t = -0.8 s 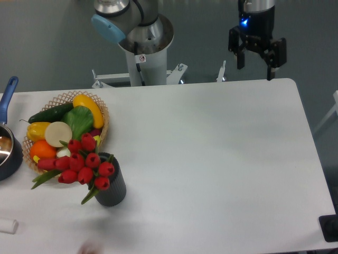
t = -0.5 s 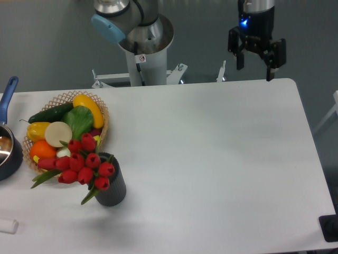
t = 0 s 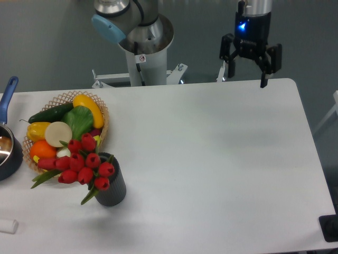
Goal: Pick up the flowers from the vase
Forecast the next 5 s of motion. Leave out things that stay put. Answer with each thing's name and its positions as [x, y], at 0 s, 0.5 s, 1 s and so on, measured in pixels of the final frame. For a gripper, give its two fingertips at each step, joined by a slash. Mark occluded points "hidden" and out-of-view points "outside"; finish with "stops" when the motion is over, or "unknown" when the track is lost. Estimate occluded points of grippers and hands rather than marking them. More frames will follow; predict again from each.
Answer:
red tulip bouquet: [80, 167] [80, 167] [80, 167] [80, 167] [80, 167] [80, 167] [80, 167] [80, 169] [80, 169] [77, 164] [76, 156]
gripper: [262, 85]/[234, 75] [250, 106]/[216, 98] [199, 138]/[169, 125] [153, 149]/[127, 129] [126, 158]/[102, 135] [113, 167]/[91, 143] [109, 178]/[88, 153] [105, 181]/[87, 160] [99, 178]/[89, 166] [96, 174]/[85, 162] [97, 171]/[85, 158]

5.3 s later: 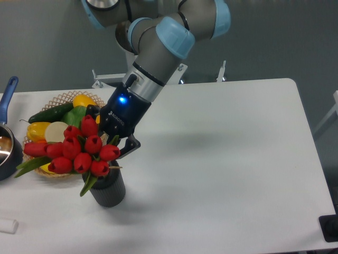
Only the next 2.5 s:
red tulip bouquet: [76, 152] [65, 138] [70, 117] [156, 107] [223, 109] [240, 113]
gripper: [97, 167]/[83, 155] [83, 157]/[69, 144] [86, 140]/[69, 126] [173, 130]/[152, 121] [233, 131]/[212, 124] [243, 134]/[222, 127]

